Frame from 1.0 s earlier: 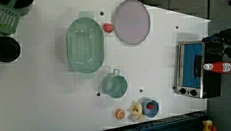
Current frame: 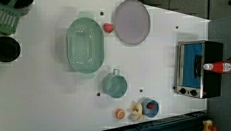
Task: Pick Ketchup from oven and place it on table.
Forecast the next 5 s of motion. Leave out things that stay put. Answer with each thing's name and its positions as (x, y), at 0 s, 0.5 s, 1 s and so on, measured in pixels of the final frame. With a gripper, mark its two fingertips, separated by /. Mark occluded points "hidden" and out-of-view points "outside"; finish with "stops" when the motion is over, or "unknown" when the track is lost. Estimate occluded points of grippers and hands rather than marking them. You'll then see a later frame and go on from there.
red ketchup bottle: (221, 67) (221, 67) (221, 67) (221, 67) (221, 68) (229, 61) (228, 44) (179, 50) (160, 64) (152, 68) (147, 69)
robot gripper: outside outside outside (224, 59)/(223, 75) (223, 63)/(222, 75) outside outside (173, 40)/(179, 53) (161, 55)/(167, 66) (154, 59)/(161, 70) (155, 52)/(164, 63)

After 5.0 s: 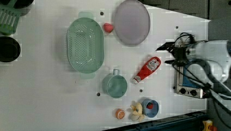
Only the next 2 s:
robot gripper: (156, 50)/(165, 62) outside outside outside (206, 34)/(214, 51)

